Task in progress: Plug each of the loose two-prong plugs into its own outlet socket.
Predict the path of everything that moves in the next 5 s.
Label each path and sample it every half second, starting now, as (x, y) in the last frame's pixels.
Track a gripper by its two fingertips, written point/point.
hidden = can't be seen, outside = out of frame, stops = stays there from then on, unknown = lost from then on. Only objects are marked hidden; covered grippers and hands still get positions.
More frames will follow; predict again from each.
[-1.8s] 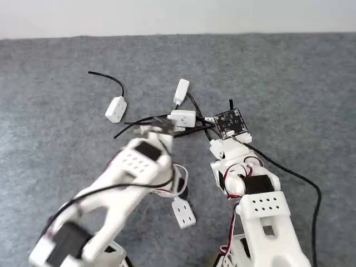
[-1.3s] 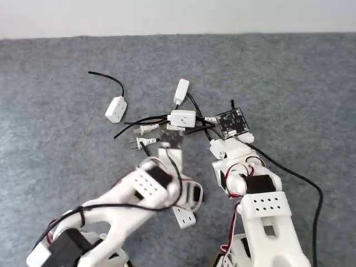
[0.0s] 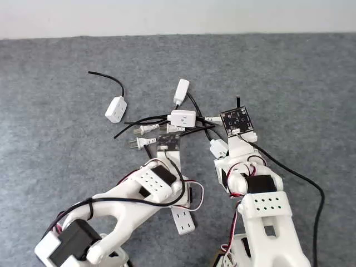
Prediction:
white outlet socket with black cord: (177, 210) (174, 196) (170, 183) (167, 176) (166, 180) stops
white two-prong plug with black cord: (237, 151) (237, 151) (237, 151) (237, 151) (237, 151) (235, 152) (229, 156) hidden hidden (200, 159) (198, 159)
white outlet socket with black cord: (174, 119) (175, 116) (176, 113) stops
left gripper: (174, 200)/(182, 200) (170, 187)/(178, 187) (166, 174)/(174, 174) (164, 166)/(181, 165) (164, 167)/(202, 162) (148, 170)/(214, 160) (123, 173)/(184, 153) (109, 177)/(162, 157) (99, 182)/(128, 172) (91, 186)/(101, 185) (91, 187)/(101, 185)
right gripper: (240, 169)/(232, 170) (240, 169)/(232, 170) (240, 169)/(232, 170) (240, 169)/(232, 170) (240, 169)/(232, 170) (239, 169)/(231, 171) (232, 173)/(224, 176) (223, 176)/(216, 180) (217, 175)/(210, 180) (212, 174)/(204, 179) (210, 174)/(203, 179)

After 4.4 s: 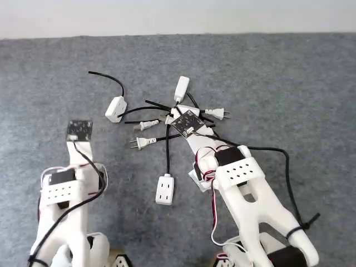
white two-prong plug with black cord: (200, 159) (198, 159) (197, 159) (195, 159) (194, 159) (194, 160) (188, 155) (171, 146) (142, 160) (153, 167) (167, 160)
left gripper: (91, 186)/(101, 185) (91, 187)/(101, 185) (91, 187)/(100, 186) (91, 187)/(100, 186) (91, 187)/(100, 186) (91, 187)/(100, 186) (93, 187)/(102, 186) (98, 187)/(107, 187) (107, 188)/(115, 191) (106, 193)/(114, 196) (93, 189)/(101, 189)
right gripper: (212, 174)/(205, 179) (210, 174)/(203, 179) (209, 174)/(202, 179) (207, 174)/(200, 179) (207, 174)/(200, 179) (207, 175)/(200, 180) (204, 171)/(197, 176) (192, 162)/(185, 168) (167, 175)/(161, 182) (166, 178)/(160, 185) (174, 175)/(166, 179)

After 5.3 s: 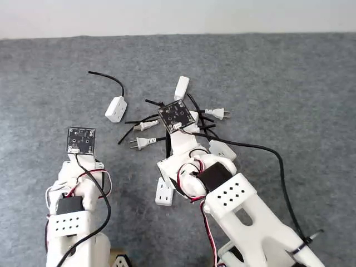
white two-prong plug with black cord: (170, 160) (170, 170) (170, 169) (164, 171) (168, 165) (170, 162) (171, 162) (175, 167) (180, 171) (169, 171) (162, 171)
right gripper: (176, 176)/(168, 179) (176, 185)/(167, 187) (175, 184)/(167, 187) (170, 187)/(162, 190) (174, 183)/(166, 185) (175, 181)/(167, 183) (175, 180)/(166, 183) (175, 184)/(167, 188) (175, 187)/(167, 192) (171, 188)/(164, 193) (169, 189)/(161, 193)

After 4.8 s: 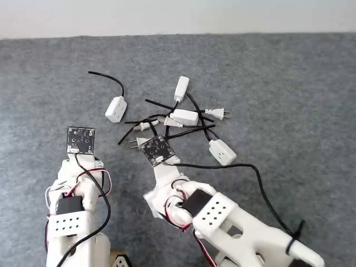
white outlet socket with black cord: (162, 182) (159, 184) (164, 181) (195, 169) hidden hidden hidden hidden hidden hidden hidden
white two-prong plug with black cord: (162, 171) (162, 171) (168, 167) (196, 156) hidden hidden hidden hidden hidden hidden hidden
left gripper: (90, 185)/(98, 185) (90, 185)/(98, 185) (90, 185)/(98, 185) (90, 185)/(99, 185) (91, 183)/(100, 183) (92, 181)/(101, 181) (94, 177)/(106, 177) (99, 175)/(123, 173) (112, 169)/(141, 166) (154, 160)/(177, 163) (192, 151)/(218, 159)
right gripper: (169, 189)/(161, 193) (169, 189)/(161, 193) (174, 185)/(166, 189) (214, 178)/(206, 180) (282, 196)/(276, 193) (349, 214)/(346, 207) outside outside outside outside outside

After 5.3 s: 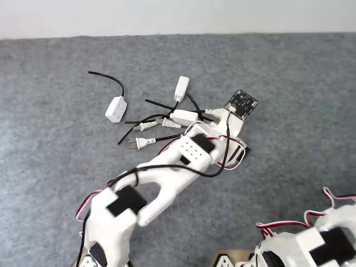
white outlet socket with black cord: (217, 145) (202, 150) (201, 153) (200, 153) (189, 154) (186, 154) (186, 154) (185, 154) (185, 156) (188, 159) (177, 151)
white two-prong plug with black cord: (187, 129) (187, 129) (187, 129) (187, 129) (187, 129) (187, 129) (187, 129) (187, 129) (187, 128) (187, 126) (192, 119)
left gripper: (217, 145)/(246, 157) (203, 147)/(227, 161) (199, 150)/(221, 161) (195, 157)/(217, 168) (191, 161)/(213, 171) (183, 163)/(206, 172) (176, 162)/(199, 174) (173, 161)/(194, 172) (173, 164)/(191, 173) (174, 170)/(192, 177) (164, 165)/(182, 170)

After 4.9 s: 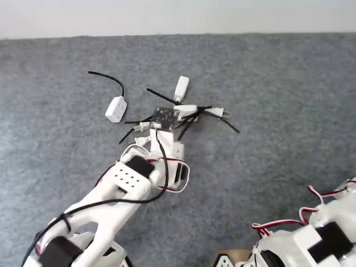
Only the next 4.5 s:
white outlet socket with black cord: (178, 147) (175, 161) (151, 146) (147, 155) (146, 158) (149, 162) (154, 169) (158, 169) (161, 169) (164, 170)
left gripper: (165, 163)/(184, 167) (160, 172)/(177, 179) (133, 166)/(159, 170) (132, 175)/(156, 176) (133, 178)/(156, 179) (138, 180)/(160, 181) (142, 183)/(166, 184) (135, 180)/(170, 175) (128, 176)/(174, 167) (100, 169)/(154, 149)
right gripper: outside outside (349, 198)/(343, 192) (341, 195)/(335, 190) (322, 185)/(316, 181) (312, 179)/(304, 176) (311, 179)/(304, 175) (311, 179)/(304, 175) (311, 179)/(304, 175) (302, 177)/(294, 174)

